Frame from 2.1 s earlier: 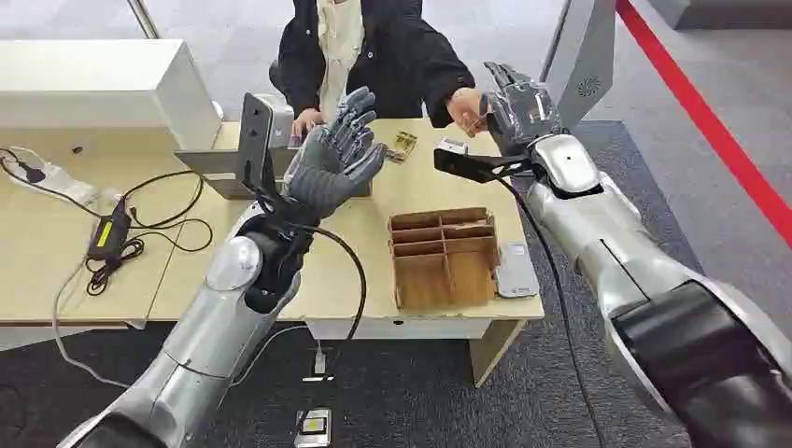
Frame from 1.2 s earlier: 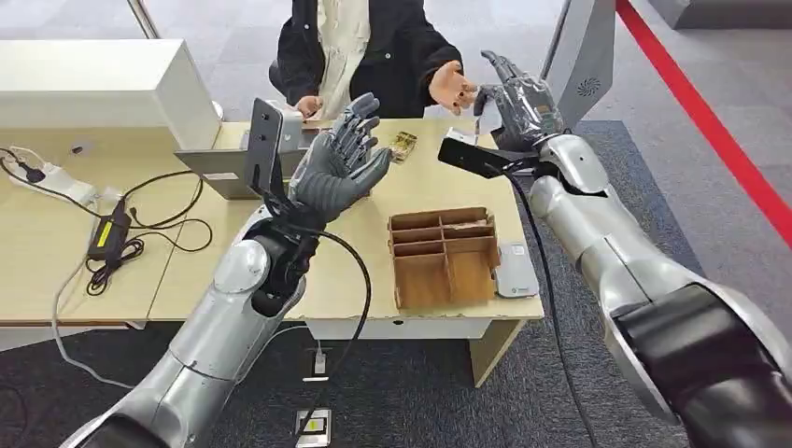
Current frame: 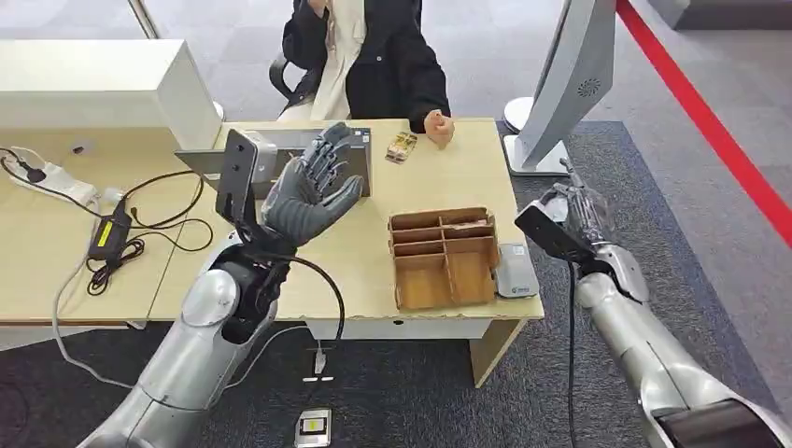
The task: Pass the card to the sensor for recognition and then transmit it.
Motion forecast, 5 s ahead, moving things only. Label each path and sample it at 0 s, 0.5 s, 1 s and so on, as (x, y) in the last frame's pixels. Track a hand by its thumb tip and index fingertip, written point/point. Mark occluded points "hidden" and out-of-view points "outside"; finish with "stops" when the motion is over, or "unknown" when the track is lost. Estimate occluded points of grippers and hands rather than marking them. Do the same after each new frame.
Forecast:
white ID card: (554, 210) (544, 231) (541, 248) (527, 269) (517, 279) (516, 275) (529, 243) (532, 214) (538, 155) (531, 86) (512, 91)
left robot hand: (359, 179)/(344, 126) (359, 179)/(345, 126) (359, 183)/(347, 129) (362, 185)/(351, 132) (363, 187)/(353, 134) (362, 186)/(352, 133) (359, 173)/(347, 123) (370, 171)/(358, 119) (385, 183)/(378, 125) (413, 200)/(412, 135) (416, 197)/(414, 136)
right robot hand: (551, 210)/(543, 199) (542, 231)/(535, 220) (538, 247)/(531, 237) (524, 269)/(517, 259) (513, 279)/(504, 271) (513, 276)/(505, 267) (526, 243)/(518, 233) (527, 215)/(520, 204) (532, 155)/(524, 144) (524, 89)/(516, 76) (505, 95)/(498, 81)
human hand on the left: (325, 4)/(321, 11) (323, 4)/(318, 11) outside (295, 1)/(288, 2) (296, 2)/(290, 5) (301, 2)/(296, 4) (299, 4)/(294, 12) (311, 65)/(305, 74) (295, 112)/(288, 121) stops
human hand on the right: (437, 115)/(450, 124) (437, 116)/(450, 125) (437, 116)/(450, 125) (437, 116)/(450, 125) (437, 117)/(450, 125) (437, 118)/(450, 125) (437, 118)/(450, 125) (437, 118)/(450, 125) (436, 118)/(450, 125) (440, 109)/(453, 125) (468, 65)/(472, 111)

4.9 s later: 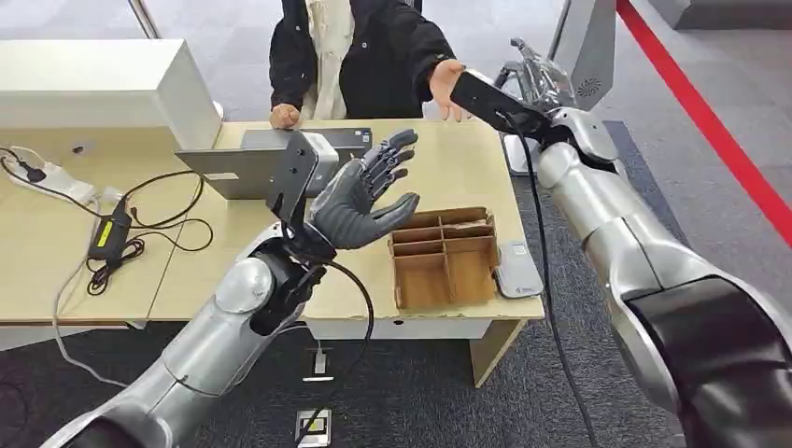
white ID card: (512, 90) (509, 92) (505, 93) (466, 103) (406, 128) (404, 140) (404, 143) (404, 143) (401, 144) stops
left robot hand: (415, 197)/(413, 135) (421, 199)/(418, 139) (427, 200)/(424, 141) (427, 197)/(423, 139) (420, 198)/(416, 142) (403, 204)/(398, 149) (402, 208)/(397, 152) (400, 205)/(397, 149) (398, 204)/(397, 147) stops
right robot hand: (505, 94)/(497, 80) (505, 97)/(499, 85) (507, 98)/(501, 89) (501, 104)/(506, 63) (483, 124)/(502, 63) (460, 171)/(485, 106) (464, 219)/(483, 152) (460, 232)/(473, 164) (456, 236)/(467, 166) (454, 238)/(465, 171) (455, 241)/(466, 176)
human hand on the right: (464, 66)/(469, 114) (481, 61)/(483, 99) (501, 79)/(494, 103) (466, 80)/(466, 108) (414, 96)/(418, 126) (399, 125)/(414, 141) (399, 131)/(412, 141) (400, 130)/(413, 139) (393, 134)/(408, 143) (392, 136)/(401, 143) (395, 132)/(404, 137)

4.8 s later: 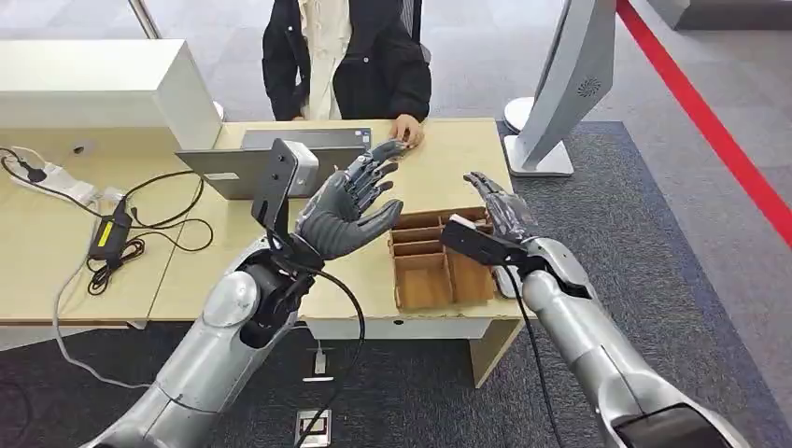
tan key card: (469, 226) (469, 226) (469, 226) (469, 226) (469, 226) (471, 225) (483, 179) (502, 133) (504, 104) (501, 77) (499, 87)
yellow patterned card: (401, 146) (404, 137) (408, 128) (410, 127) (408, 127) (409, 128) (406, 137) (402, 144) (399, 146) stops
left robot hand: (400, 203)/(401, 146) (400, 196)/(399, 139) (401, 189)/(398, 133) (407, 193)/(403, 136) (411, 194)/(406, 139) (413, 195)/(408, 141) (414, 198)/(410, 142) (419, 209)/(415, 149) (429, 214)/(428, 152) (441, 217)/(444, 153) (442, 216)/(445, 153)
right robot hand: (454, 241)/(465, 176) (456, 241)/(467, 177) (459, 241)/(469, 178) (464, 240)/(470, 187) (471, 233)/(479, 208) (473, 234)/(472, 217) (488, 184)/(482, 168) (505, 139)/(499, 124) (504, 110)/(498, 95) (499, 83)/(492, 68) (497, 92)/(491, 79)
human hand on the left: (306, 118)/(299, 121) (306, 118)/(299, 121) (306, 118)/(299, 121) (306, 118)/(299, 121) (306, 118)/(299, 121) (306, 118)/(299, 121) (306, 118)/(299, 121) (306, 118)/(299, 121) (317, 71)/(311, 74) (330, 13)/(325, 14) (338, 2)/(331, 6)
human hand on the right: (394, 135)/(401, 141) (396, 127)/(408, 132) (399, 119)/(414, 122) (398, 119)/(415, 123) (397, 120)/(413, 124) (397, 121)/(413, 125) (397, 130)/(410, 136) (396, 120)/(412, 129) (426, 102)/(439, 124) (463, 85)/(473, 122) (477, 92)/(477, 128)

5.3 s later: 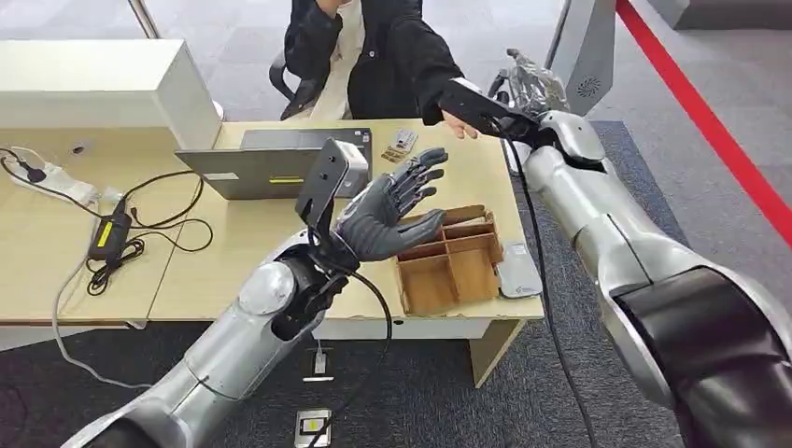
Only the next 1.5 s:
tan key card: (497, 99) (494, 108) (450, 114) (406, 120)
left robot hand: (442, 215)/(444, 153) (443, 217)/(445, 155) (423, 212)/(420, 154) (402, 208)/(395, 153)
right robot hand: (496, 103)/(490, 92) (491, 109)/(500, 56) (501, 98)/(536, 41) (510, 87)/(573, 27)
human hand on the left: (342, 2)/(334, 9) (344, 2)/(337, 7) (331, 51)/(326, 59) (318, 100)/(316, 110)
human hand on the right: (481, 99)/(475, 134) (484, 101)/(474, 130) (447, 108)/(445, 128) (410, 115)/(417, 126)

